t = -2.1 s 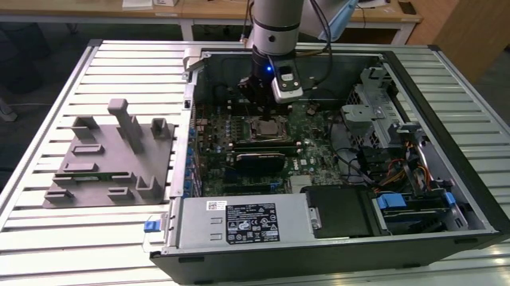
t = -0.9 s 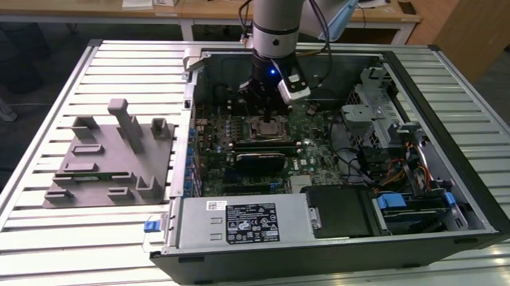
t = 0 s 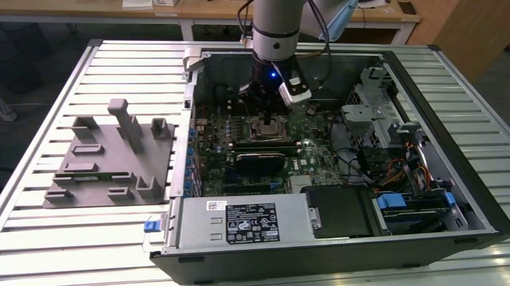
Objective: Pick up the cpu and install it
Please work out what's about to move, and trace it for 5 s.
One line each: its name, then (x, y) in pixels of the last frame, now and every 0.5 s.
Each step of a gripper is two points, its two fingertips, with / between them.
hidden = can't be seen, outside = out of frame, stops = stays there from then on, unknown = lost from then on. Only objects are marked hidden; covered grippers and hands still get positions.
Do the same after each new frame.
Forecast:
gripper: (267, 122)/(267, 122) (267, 123)/(267, 123) (265, 123)/(265, 123) (264, 123)/(264, 123) (264, 124)/(263, 124) (263, 124)/(263, 124) (262, 124)/(262, 124) (262, 125)/(261, 125) (260, 126)/(260, 126) stops

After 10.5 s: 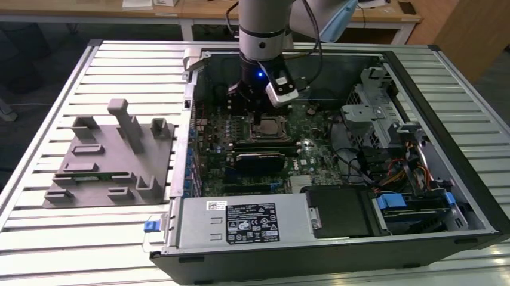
gripper: (257, 122)/(257, 122) (258, 120)/(257, 120) (260, 120)/(259, 120) (262, 120)/(262, 120) (268, 120)/(267, 120) (270, 120)/(270, 120) (270, 120)/(270, 120) (270, 120)/(270, 120) (269, 120)/(269, 120) (263, 120)/(263, 120) (257, 120)/(257, 120)

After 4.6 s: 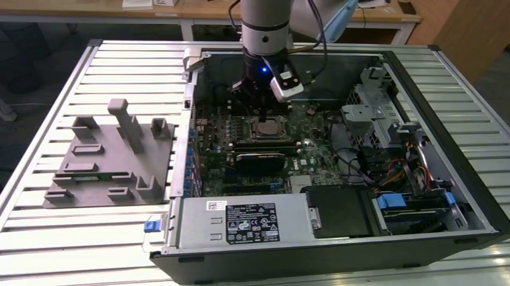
gripper: (262, 120)/(262, 120) (256, 120)/(256, 120) (251, 120)/(251, 120) (248, 120)/(248, 120) (249, 118)/(248, 118) (249, 114)/(249, 114) (249, 111)/(249, 111) (249, 111)/(249, 111) (247, 111)/(247, 111) (244, 111)/(243, 111) (241, 109)/(240, 109)

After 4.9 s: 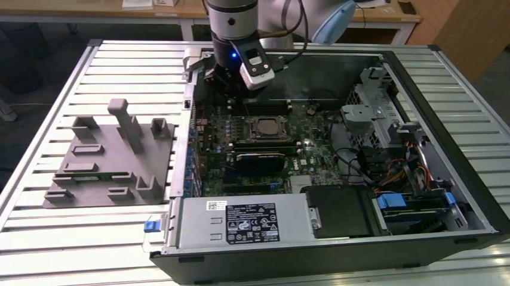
metal CPU socket lever: (245, 109) (245, 109) (245, 109) (245, 109) (245, 109) (246, 109) (248, 107) (257, 109) (264, 110) stops
gripper: (241, 109)/(241, 109) (240, 106)/(239, 106) (239, 102)/(238, 102) (238, 100)/(238, 100) (238, 97)/(238, 97) (238, 97)/(238, 97) (243, 97)/(242, 97) (250, 97)/(249, 97) (256, 98)/(256, 98) stops

